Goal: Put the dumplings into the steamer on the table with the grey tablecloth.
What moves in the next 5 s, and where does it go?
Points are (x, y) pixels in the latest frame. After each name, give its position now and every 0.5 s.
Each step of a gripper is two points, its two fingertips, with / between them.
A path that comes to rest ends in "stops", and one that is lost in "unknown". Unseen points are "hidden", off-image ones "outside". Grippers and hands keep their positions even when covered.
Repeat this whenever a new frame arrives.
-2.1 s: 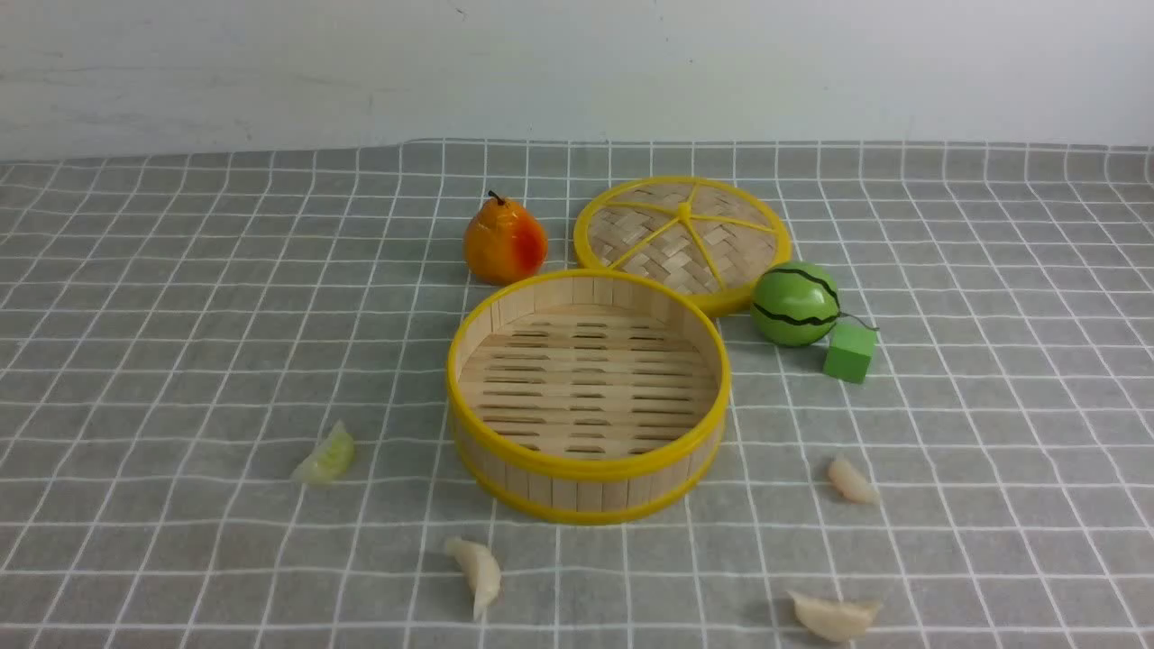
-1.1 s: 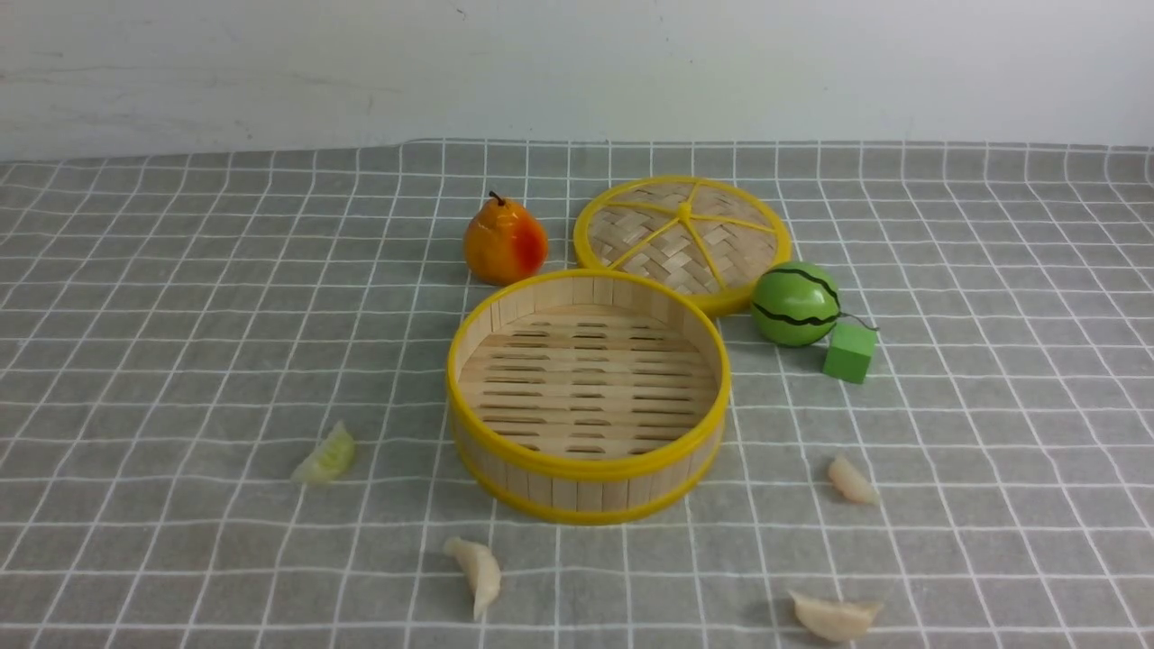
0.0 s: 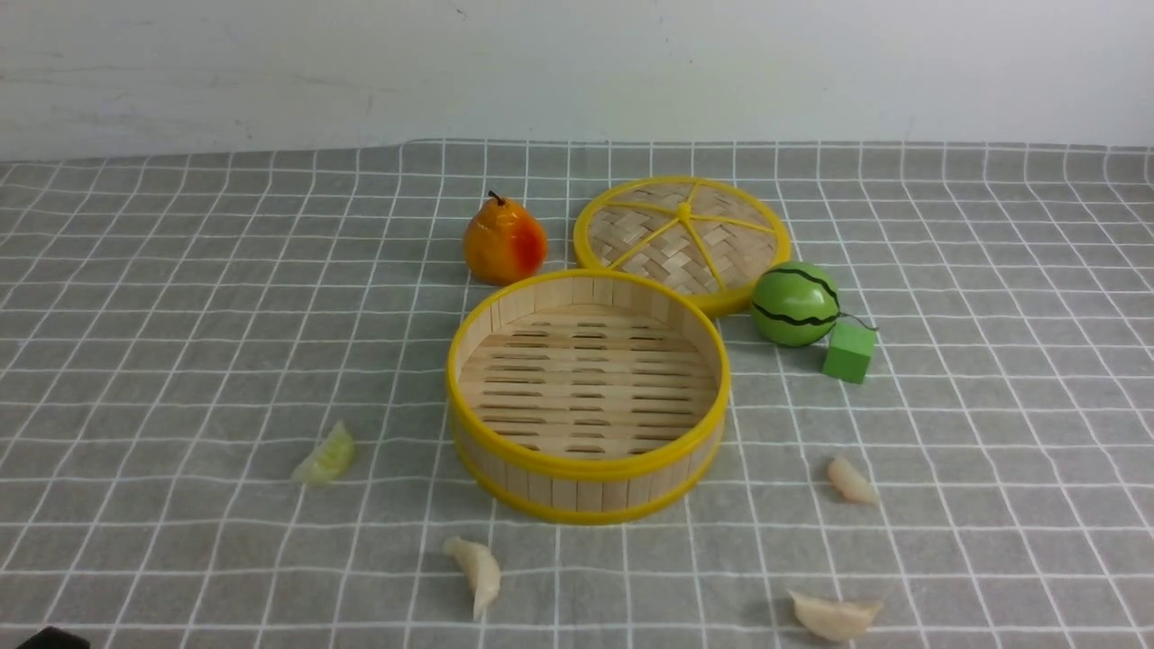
pale green dumpling: (326, 458) (326, 458) (326, 458) (326, 458) (324, 459) (319, 463) (424, 423) (529, 382) (613, 350) stops
robot's left gripper: outside outside/(126, 645) (135, 580)/(135, 580) (214, 460)/(220, 462) (293, 432)/(362, 458) (320, 462)/(346, 470) (545, 279)/(575, 284) (612, 344)/(640, 349) (570, 249)/(652, 260) (343, 197)/(437, 214) (430, 548)/(506, 549)
robot's right gripper: outside outside outside outside outside outside outside outside outside outside/(861, 647) outside/(853, 645)

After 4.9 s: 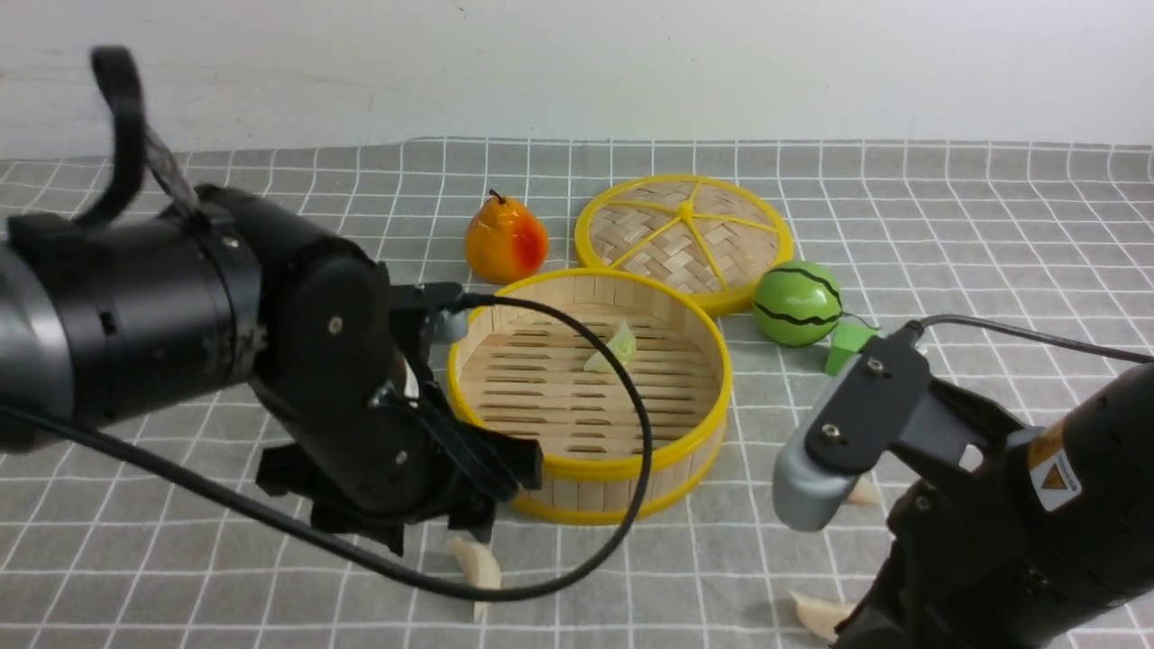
white dumpling: (476, 572) (476, 580) (502, 474) (529, 367) hidden (519, 348) stops
white dumpling: (835, 618) (835, 618) (835, 618) (835, 618) (835, 618) (835, 618) (835, 618) (835, 618) (823, 593) (765, 469) (581, 397)
robot's left gripper: (406, 528)/(485, 528) (463, 602)/(527, 605) (490, 557)/(490, 557) (471, 447)/(471, 447) (545, 323)/(545, 323) (524, 367)/(538, 371) (464, 215)/(541, 227) (376, 179)/(376, 179) (142, 510)/(142, 510) outside outside
robot's right gripper: outside/(855, 645) outside/(853, 644) outside/(853, 642) outside/(853, 641) outside (887, 646)/(898, 630) (954, 552)/(975, 536) (806, 617)/(848, 543) (800, 636)/(819, 600) (715, 456)/(738, 437) (549, 380)/(571, 369)

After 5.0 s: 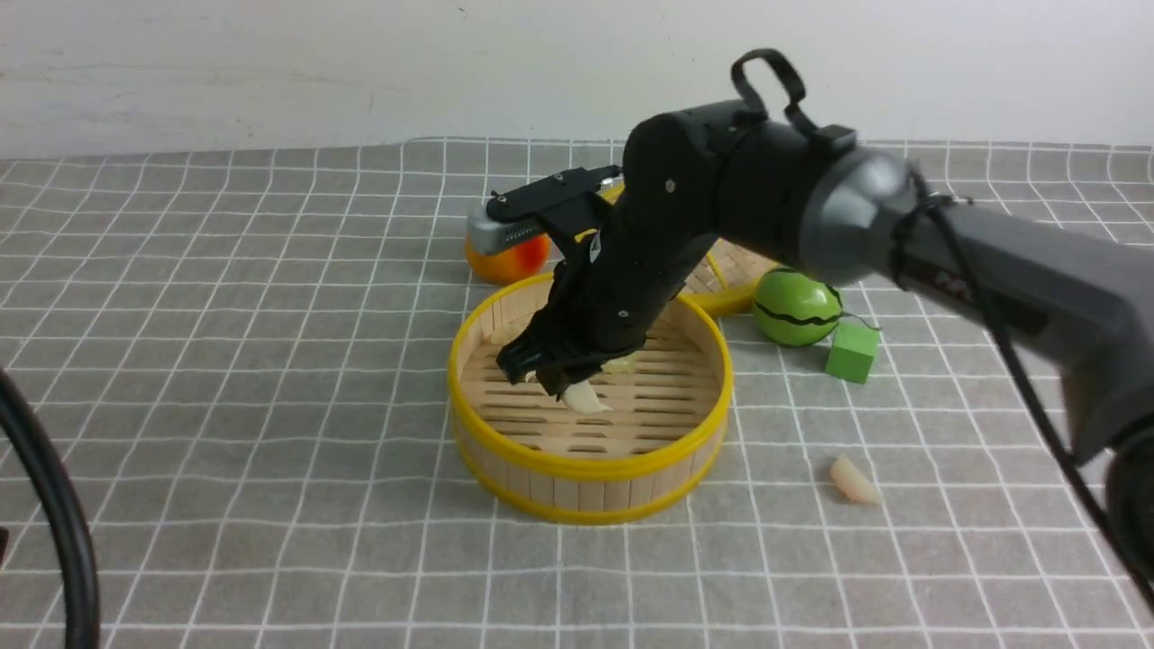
white dumpling: (581, 397) (561, 415) (555, 415) (549, 415) stops
pinkish dumpling: (851, 480) (851, 480) (853, 481) (855, 483) (856, 485) (765, 397) (633, 409) stops
robot's left gripper: outside outside outside outside/(1, 431) (3, 447)/(8, 447) outside outside outside outside stops
robot's right gripper: (549, 380)/(571, 369) (533, 403)/(582, 380) (695, 344)/(755, 304) (828, 452)/(884, 430) (827, 497)/(868, 480) (753, 406)/(775, 395) (624, 413)/(645, 401) (603, 377)/(652, 353) (680, 251)/(680, 251) (921, 314)/(921, 313) (985, 385)/(987, 383)

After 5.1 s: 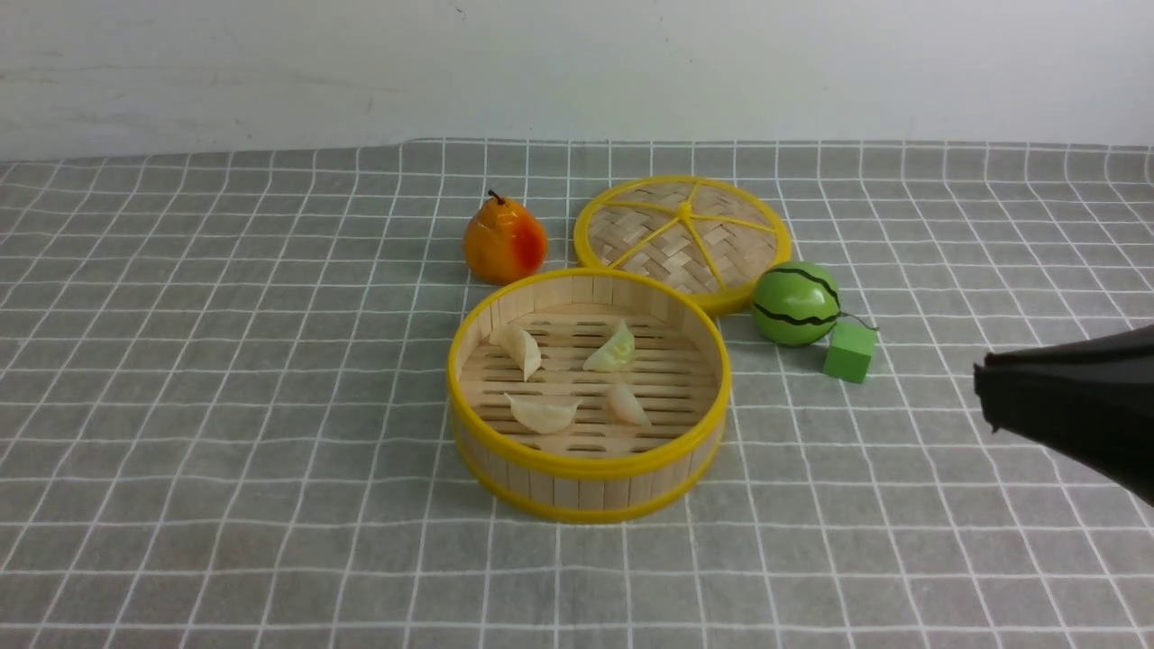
robot's right gripper: (985, 385)/(987, 383) (1122, 430)/(1125, 429) outside outside outside outside outside stops

